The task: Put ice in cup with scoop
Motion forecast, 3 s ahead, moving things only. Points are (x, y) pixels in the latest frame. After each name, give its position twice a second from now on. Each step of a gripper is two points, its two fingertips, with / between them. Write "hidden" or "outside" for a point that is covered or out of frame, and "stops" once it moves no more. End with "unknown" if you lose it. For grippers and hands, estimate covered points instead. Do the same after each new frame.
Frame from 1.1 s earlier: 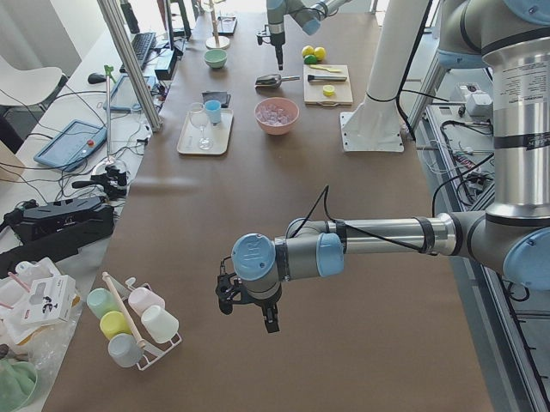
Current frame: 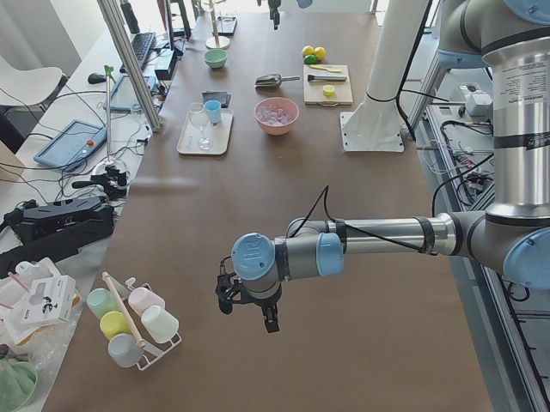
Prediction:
robot's right gripper: (275, 26)/(271, 16) (279, 9)/(277, 0) (281, 3)/outside (280, 1)/outside stops

